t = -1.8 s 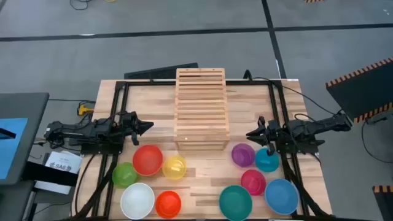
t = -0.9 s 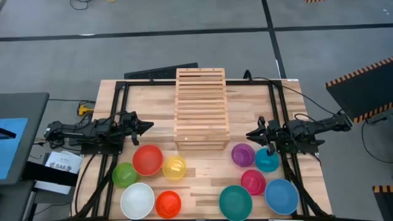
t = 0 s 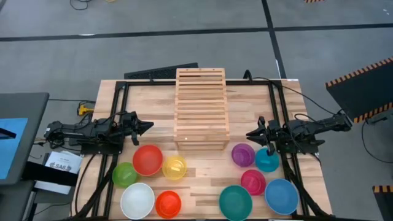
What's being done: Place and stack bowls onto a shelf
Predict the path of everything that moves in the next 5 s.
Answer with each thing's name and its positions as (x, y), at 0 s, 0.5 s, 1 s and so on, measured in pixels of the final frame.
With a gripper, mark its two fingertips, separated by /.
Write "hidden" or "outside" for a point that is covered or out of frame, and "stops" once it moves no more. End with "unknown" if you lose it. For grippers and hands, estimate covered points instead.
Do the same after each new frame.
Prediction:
large red bowl: (147, 160) (147, 160) (147, 160) (147, 160) (147, 160) (147, 160) (147, 160) (147, 157) (156, 136) (190, 96) (201, 80)
robot's left gripper: (154, 124)/(154, 124) (154, 124)/(154, 124) (154, 124)/(154, 124) (147, 112)/(147, 112) (146, 120)/(150, 124) (144, 141)/(147, 147) (146, 142)/(147, 149) (145, 144)/(145, 145) (147, 127)/(147, 127) (186, 80)/(186, 80) (192, 72)/(192, 72)

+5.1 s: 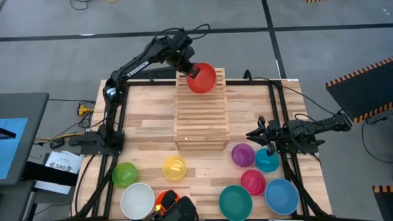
robot's left gripper: (193, 72)/(193, 72) (187, 70)/(189, 71) (188, 60)/(192, 63) (197, 65)/(197, 65) (193, 72)/(193, 72) (188, 73)/(188, 73) (187, 72)/(187, 72) (186, 69)/(186, 69) (168, 103)/(168, 103) (160, 106)/(160, 106) (161, 108)/(161, 108)
robot's right gripper: (247, 138)/(246, 135) (247, 138)/(246, 135) (247, 138)/(246, 135) (247, 138)/(246, 135) (247, 138)/(246, 135) (247, 138)/(246, 135) (247, 138)/(246, 135) (247, 138)/(246, 135) (247, 138)/(246, 135) (277, 104)/(275, 102) (259, 102)/(258, 100)

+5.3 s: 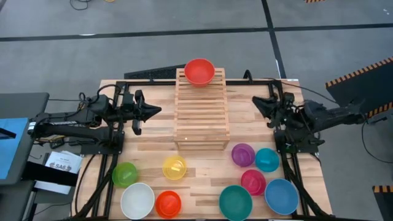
translucent purple bowl: (243, 155) (243, 155) (243, 155) (241, 157) (234, 157) (215, 128) (202, 105) (199, 103) stops
robot's right gripper: (252, 101)/(252, 99) (247, 143)/(252, 139) (247, 152)/(253, 147) (248, 151)/(248, 150) (250, 158)/(250, 158) (214, 111)/(214, 111) (210, 101)/(210, 101) (208, 99)/(209, 98) (210, 96)/(216, 92) (242, 128)/(247, 121) (262, 154)/(268, 148)

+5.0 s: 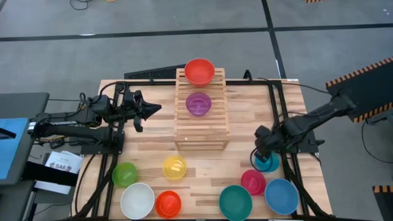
translucent turquoise bowl: (267, 160) (267, 160) (267, 158) (259, 148) (225, 113) (201, 101) (201, 97) (199, 101) stops
robot's right gripper: (262, 154)/(268, 148) (255, 162)/(263, 160) (255, 163)/(259, 162) (256, 158)/(257, 158) (224, 126)/(224, 126) (206, 113)/(206, 113) (206, 109)/(206, 108) (205, 112)/(203, 107) (212, 115)/(211, 104) (236, 124)/(238, 113) (229, 139)/(232, 131)

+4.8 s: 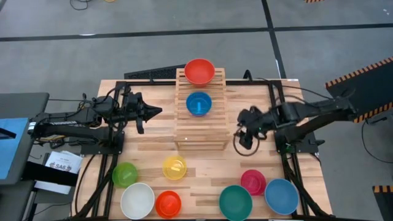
translucent green bowl: (125, 175) (125, 175) (125, 175) (125, 175) (125, 175) (132, 168) (157, 145) (191, 112) (197, 101) stops
robot's left gripper: (162, 109)/(162, 109) (160, 118)/(160, 119) (139, 155)/(136, 162) (135, 164)/(131, 171) (134, 163)/(131, 167) (130, 158)/(130, 158) (158, 128)/(158, 128) (193, 93)/(193, 93) (190, 91)/(190, 91) (192, 91)/(192, 92) (189, 83)/(192, 88)
robot's right gripper: (234, 135)/(237, 127) (226, 138)/(230, 131) (226, 137)/(230, 129) (228, 137)/(232, 129) (228, 136)/(232, 129) (228, 136)/(232, 129) (225, 136)/(229, 128) stops

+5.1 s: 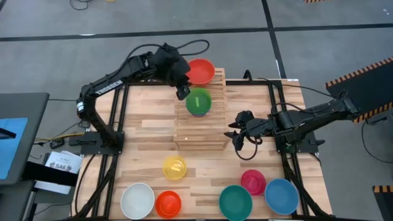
translucent pink bowl: (253, 182) (253, 182) (253, 182) (253, 182) (253, 182) (253, 182) (253, 182) (253, 182) (248, 172) (226, 135) (209, 105)
robot's left gripper: (190, 79)/(192, 83) (194, 84)/(194, 84) (198, 86)/(198, 86) (194, 86)/(194, 86) (177, 111)/(177, 111) (173, 118)/(173, 118) (174, 119)/(174, 119) (174, 119)/(174, 119) (173, 117)/(173, 117) (173, 116)/(173, 116) (169, 112)/(169, 112)
robot's right gripper: (224, 134)/(228, 126) (224, 132)/(228, 125) (224, 132)/(229, 124) (224, 131)/(229, 124) (224, 129)/(228, 121) (231, 158)/(233, 151) (251, 179)/(256, 171) (252, 171)/(256, 163) (255, 167)/(256, 166) (240, 149)/(240, 149) (212, 96)/(212, 96)

